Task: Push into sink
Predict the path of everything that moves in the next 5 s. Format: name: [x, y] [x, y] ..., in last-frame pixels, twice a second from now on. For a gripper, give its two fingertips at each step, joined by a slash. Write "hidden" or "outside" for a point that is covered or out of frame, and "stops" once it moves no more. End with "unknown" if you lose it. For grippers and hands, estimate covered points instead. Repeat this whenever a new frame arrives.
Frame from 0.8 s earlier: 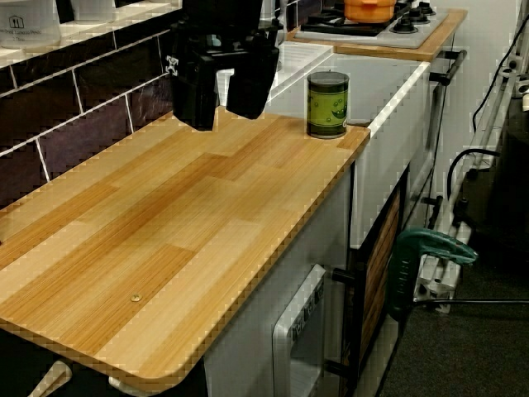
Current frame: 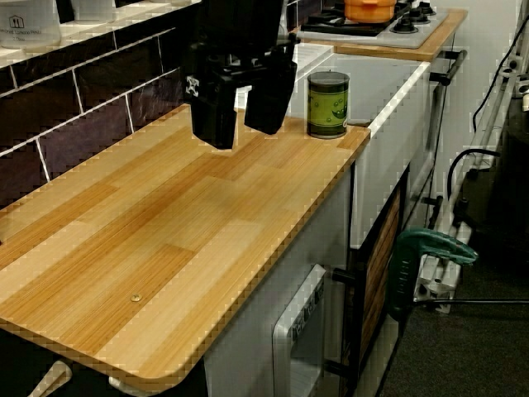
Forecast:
black robot gripper: [222, 146]/[258, 130] [225, 161]/[259, 146] [229, 175]/[259, 162] [238, 178]/[267, 166] [251, 173]/[280, 162] [265, 165]/[294, 156] [282, 145]/[310, 140] [292, 132]/[321, 128] [299, 123]/[328, 119] [300, 118]/[329, 115] [301, 113]/[330, 112]

